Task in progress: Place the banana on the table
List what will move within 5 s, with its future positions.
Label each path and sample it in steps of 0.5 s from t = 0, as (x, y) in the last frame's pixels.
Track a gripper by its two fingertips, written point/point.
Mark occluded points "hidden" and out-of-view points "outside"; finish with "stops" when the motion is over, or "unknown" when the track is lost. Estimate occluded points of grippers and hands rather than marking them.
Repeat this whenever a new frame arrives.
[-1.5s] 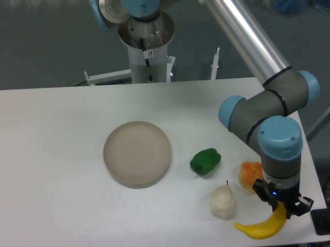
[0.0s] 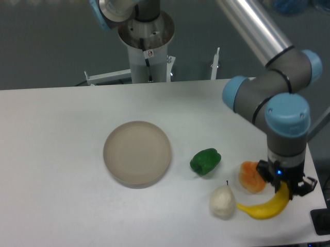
yellow banana: (267, 206) (261, 164) (244, 137) (231, 124) (220, 125) (216, 126) stops
gripper: (291, 197)/(281, 193) (285, 157)/(276, 152) (262, 136)/(256, 130) (250, 123)/(245, 117) (237, 124)/(232, 119) (234, 125)/(229, 119) (232, 126)/(227, 121) (232, 127)/(227, 122) (236, 130)/(226, 119) (248, 133)/(231, 117) (258, 144)/(235, 127)

